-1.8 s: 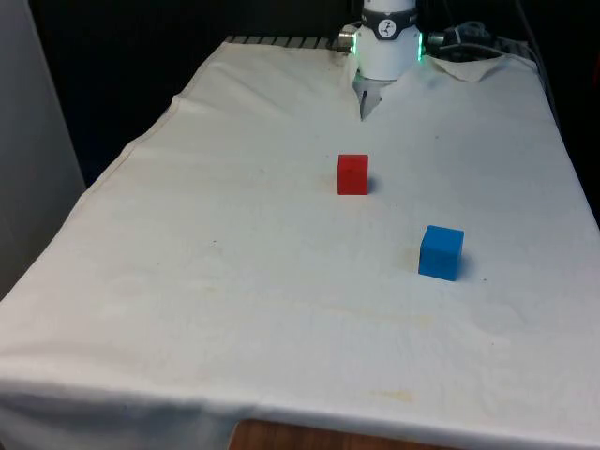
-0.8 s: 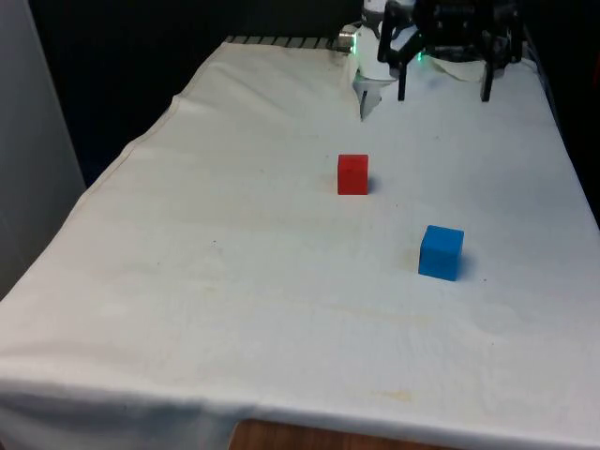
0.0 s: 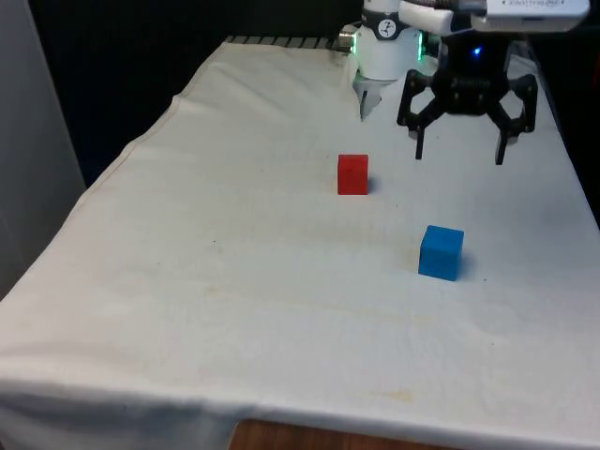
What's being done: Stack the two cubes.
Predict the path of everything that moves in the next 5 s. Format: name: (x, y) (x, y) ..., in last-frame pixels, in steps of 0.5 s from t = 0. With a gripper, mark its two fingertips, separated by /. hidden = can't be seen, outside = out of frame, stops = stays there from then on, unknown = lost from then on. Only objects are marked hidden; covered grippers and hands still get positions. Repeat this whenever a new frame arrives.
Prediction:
blue cube: (441, 253) (441, 253) (441, 253) (441, 253) (441, 253) (440, 253) (440, 249) (441, 226) (442, 203) (438, 173) (425, 143)
black two-finger gripper: (418, 158)/(499, 164) (414, 187)/(493, 194) (410, 216)/(487, 223) (407, 232)/(481, 240) (407, 241)/(476, 250) (413, 251)/(468, 259) (417, 254)/(462, 261) (418, 232)/(464, 238) (419, 209)/(466, 215) (414, 179)/(461, 184) (401, 149)/(447, 153)

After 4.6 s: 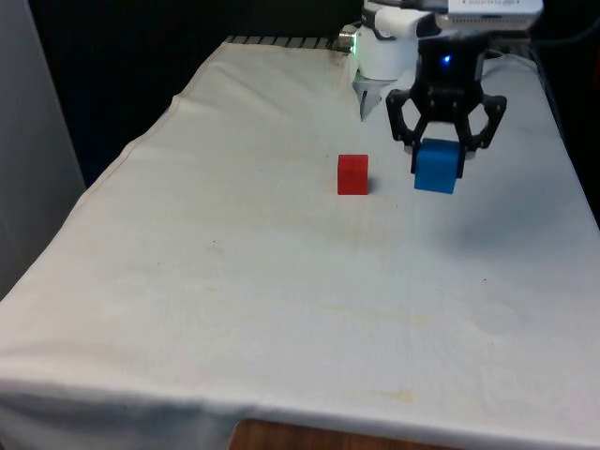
blue cube: (437, 166) (422, 137) (406, 120) (388, 104) (370, 98) (360, 96) (357, 110) (354, 124) (352, 137) (352, 145) (352, 147)
black two-finger gripper: (412, 172)/(459, 177) (398, 143)/(444, 147) (383, 127)/(428, 130) (367, 112)/(409, 113) (350, 104)/(390, 106) (340, 102)/(380, 104) (338, 116)/(376, 118) (336, 130)/(373, 132) (334, 142)/(370, 144) (333, 150)/(369, 152) (330, 151)/(373, 153)

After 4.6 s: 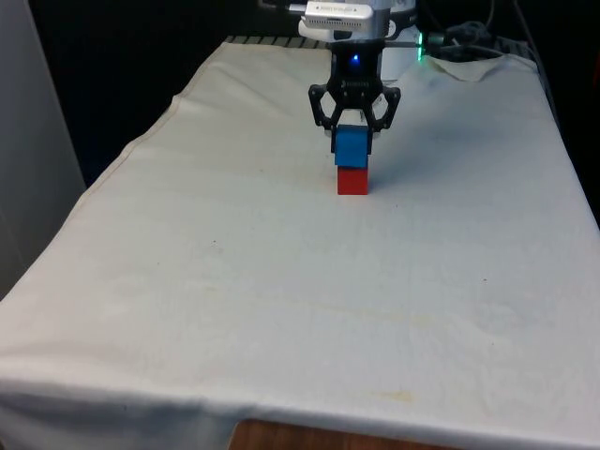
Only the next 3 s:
black two-finger gripper: (333, 152)/(369, 154) (329, 150)/(373, 153) (326, 149)/(377, 151) (322, 147)/(382, 150) (320, 134)/(380, 138) (314, 118)/(374, 121) (309, 98)/(371, 100)

